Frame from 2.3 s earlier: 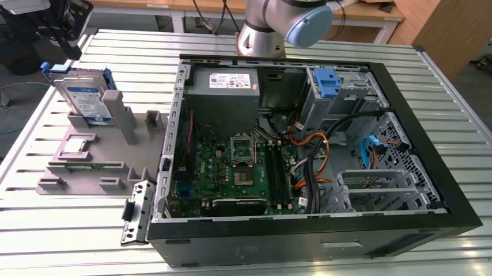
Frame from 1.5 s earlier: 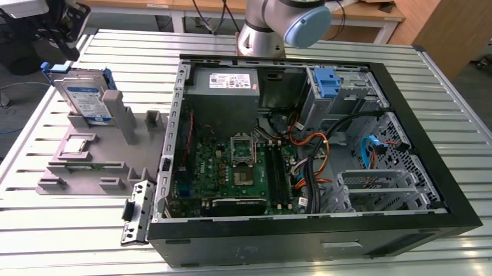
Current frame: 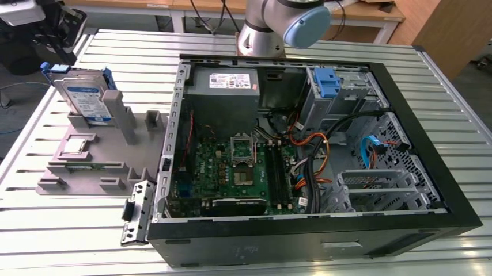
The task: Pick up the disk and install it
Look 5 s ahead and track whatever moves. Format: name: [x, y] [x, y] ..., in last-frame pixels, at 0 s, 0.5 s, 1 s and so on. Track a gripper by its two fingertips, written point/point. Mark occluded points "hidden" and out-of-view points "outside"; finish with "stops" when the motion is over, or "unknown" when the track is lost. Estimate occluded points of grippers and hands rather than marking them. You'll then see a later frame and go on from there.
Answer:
gripper: [72, 63]/[72, 63] [63, 63]/[63, 63] stops

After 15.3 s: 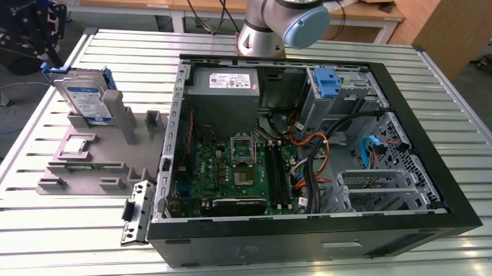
gripper: [57, 67]/[57, 67] [57, 67]/[57, 67] [57, 68]/[57, 68] [61, 68]/[61, 68] [68, 68]/[68, 68] [76, 68]/[76, 68] stops

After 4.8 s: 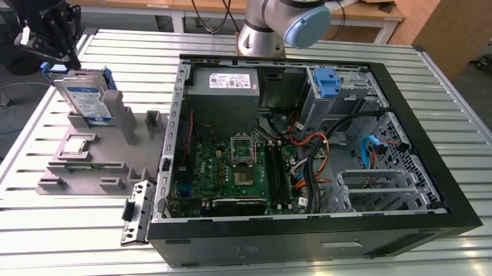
gripper: [75, 68]/[75, 68] [76, 67]/[74, 69] [78, 64]/[70, 73] [80, 61]/[68, 74] [79, 62]/[69, 75] [81, 63]/[71, 76] [81, 64]/[73, 78] stops

